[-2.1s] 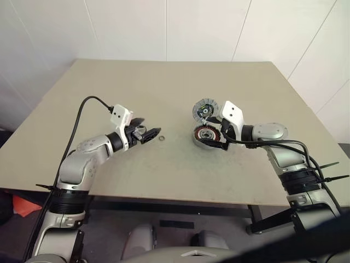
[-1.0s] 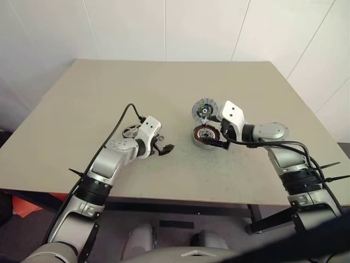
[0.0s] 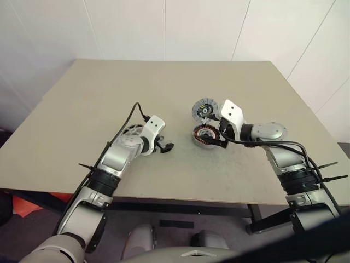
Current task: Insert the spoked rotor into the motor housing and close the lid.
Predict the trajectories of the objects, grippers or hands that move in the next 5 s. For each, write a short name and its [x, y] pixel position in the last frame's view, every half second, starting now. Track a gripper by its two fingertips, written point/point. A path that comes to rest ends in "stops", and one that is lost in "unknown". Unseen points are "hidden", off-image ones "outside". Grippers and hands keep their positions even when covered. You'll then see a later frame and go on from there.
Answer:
small metal ring: [162, 138] [162, 138] [162, 138] hidden hidden hidden hidden [200, 131] [209, 135] stops
left gripper: [174, 144]/[159, 134] [174, 146]/[160, 136] [171, 143]/[160, 135] [169, 141]/[161, 136] [167, 139]/[162, 136] [174, 137]/[171, 134] [187, 134]/[184, 131] [201, 130]/[197, 128] [209, 134]/[206, 131] stops
right gripper: [200, 137]/[207, 117] [199, 135]/[206, 116] [196, 133]/[205, 114] [195, 132]/[204, 113] [194, 131]/[204, 111] [205, 127]/[214, 111] [223, 122]/[233, 111] [241, 116]/[251, 110] [242, 122]/[251, 117] stops

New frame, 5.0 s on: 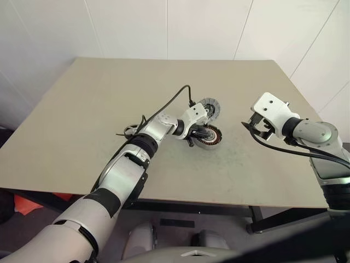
left gripper: [210, 135]/[207, 131] [211, 129]/[205, 121] [191, 122]/[184, 114] [171, 124]/[163, 118] [163, 125]/[154, 120] [163, 126]/[154, 120] [163, 128]/[154, 122] [163, 130]/[154, 124] [163, 131]/[154, 125] stops
right gripper: [241, 122]/[250, 117] [237, 119]/[247, 115] [220, 126]/[229, 121] [206, 133]/[211, 129] [200, 136]/[204, 131] [201, 135]/[205, 131] [203, 134]/[206, 131] [201, 133]/[204, 130] stops

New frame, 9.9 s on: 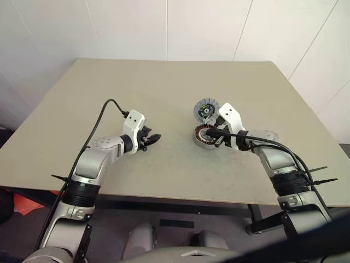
left gripper: [161, 135]/[152, 129] [161, 136]/[152, 130] [161, 136]/[152, 131] [159, 135]/[150, 130] [150, 135]/[142, 133] [140, 138]/[136, 140] [137, 136]/[134, 140] [131, 136]/[129, 140] [128, 137]/[126, 141] [134, 137]/[132, 141] [143, 136]/[140, 139]
right gripper: [205, 133]/[207, 130] [202, 134]/[205, 131] [204, 127]/[207, 124] [207, 125]/[209, 123] [210, 119]/[212, 117] [210, 115]/[212, 113] stops

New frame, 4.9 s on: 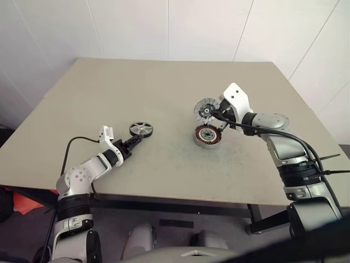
spoked rotor: [141, 130] [142, 130] [144, 130] [149, 131] [172, 135] [209, 132] [211, 128] [211, 131] [210, 133] stops
left gripper: [143, 136]/[141, 139] [142, 136]/[140, 139] [141, 135]/[140, 138] [145, 136]/[144, 138] [167, 139]/[165, 142] [203, 134]/[201, 137] [206, 128]/[204, 132] [207, 131]/[204, 135] [208, 127]/[204, 134] [181, 127]/[176, 133] [165, 124]/[162, 129]
right gripper: [210, 114]/[212, 112] [210, 114]/[212, 112] [210, 114]/[212, 112] [214, 112]/[216, 109] [237, 98]/[240, 95] [242, 105]/[245, 102] [242, 110]/[245, 107] [242, 110]/[245, 108] [240, 111]/[243, 108] [226, 107]/[228, 105] [216, 125]/[218, 123]

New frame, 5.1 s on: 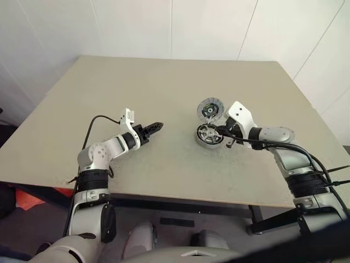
spoked rotor: [210, 134] [208, 134] [209, 134] [209, 134] [212, 135] [211, 134] [211, 133] [211, 132] [211, 131] [208, 131] [199, 133]
motor housing with copper coils: [210, 136] [208, 136] [209, 136] [209, 136] [212, 137] [210, 136] [210, 135] [210, 134] [210, 133] [207, 132] [197, 135]
round grey motor lid: [211, 110] [208, 110] [208, 110] [209, 110] [207, 111] [205, 111] [208, 110] [212, 109] [217, 108] [221, 113] [211, 135]
left gripper: [163, 123]/[161, 128] [160, 125]/[158, 129] [160, 125]/[158, 129] [159, 127]/[157, 130] stops
right gripper: [214, 130]/[217, 128] [205, 127]/[207, 125] [208, 123]/[210, 121] [203, 134]/[205, 132] [218, 125]/[220, 122] [220, 139]/[218, 130] [219, 140]/[217, 130] [218, 141]/[216, 130] [217, 142]/[215, 130] [213, 142]/[212, 129] [202, 144]/[201, 130]

